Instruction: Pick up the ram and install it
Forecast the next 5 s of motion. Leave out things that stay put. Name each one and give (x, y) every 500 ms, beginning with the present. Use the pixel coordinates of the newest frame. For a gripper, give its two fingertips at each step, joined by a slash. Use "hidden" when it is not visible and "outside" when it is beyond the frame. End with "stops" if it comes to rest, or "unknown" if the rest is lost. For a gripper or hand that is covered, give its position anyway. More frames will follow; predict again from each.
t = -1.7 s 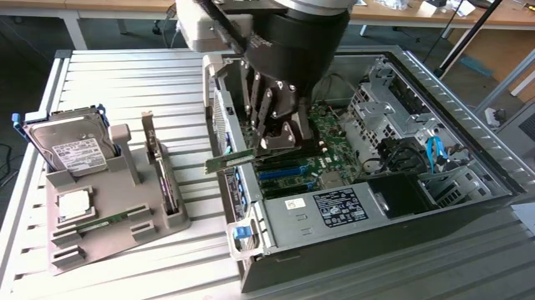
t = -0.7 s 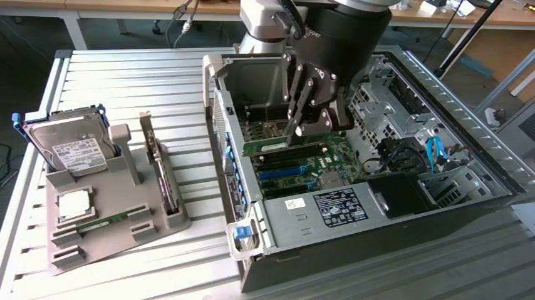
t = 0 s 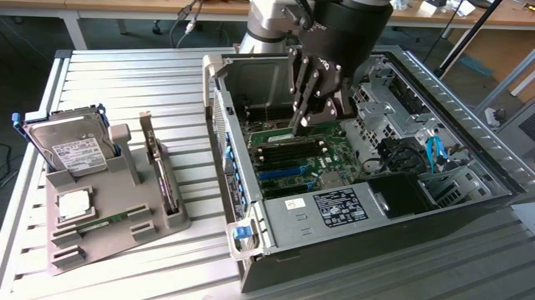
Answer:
green RAM stick: (291, 134) (299, 126) (308, 120) (319, 117) (329, 114) (330, 109) (327, 104) (327, 103) (327, 103) (326, 103) (324, 106)
black robot gripper: (298, 133)/(297, 128) (305, 126)/(304, 121) (313, 120)/(312, 115) (324, 116)/(322, 111) (334, 113)/(333, 108) (335, 108)/(333, 103) (332, 103)/(330, 98) (331, 102)/(329, 97) (331, 102)/(329, 97) (330, 103)/(328, 98) (328, 106)/(326, 101)

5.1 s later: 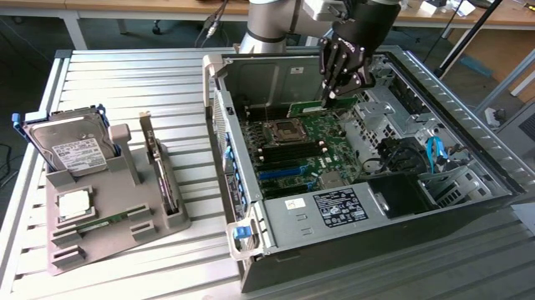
green RAM stick: (323, 107) (319, 108) (315, 111) (312, 116) (307, 122) (303, 128) (300, 132) (298, 136) (297, 139) (296, 142) (294, 145)
black robot gripper: (327, 106)/(325, 102) (323, 108)/(321, 103) (320, 111)/(318, 106) (317, 116)/(315, 112) (312, 122)/(310, 118) (308, 128)/(307, 123) (306, 132)/(304, 128) (304, 136)/(303, 132) (303, 139)/(302, 135) (302, 142)/(301, 138) (301, 145)/(300, 141)

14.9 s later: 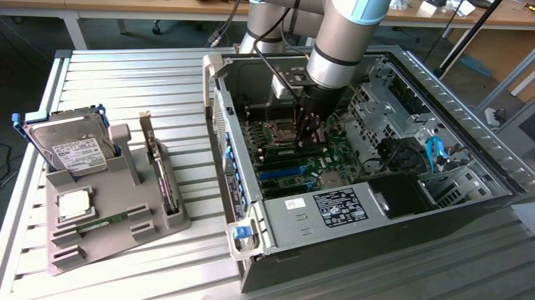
black robot gripper: (298, 151)/(298, 147) (298, 151)/(298, 147) (299, 152)/(297, 147) (299, 153)/(297, 147) (301, 152)/(298, 142) (301, 149)/(298, 140) (302, 147)/(299, 139) (303, 145)/(301, 139) (304, 144)/(303, 140) (306, 144)/(306, 140) (313, 144)/(312, 139)

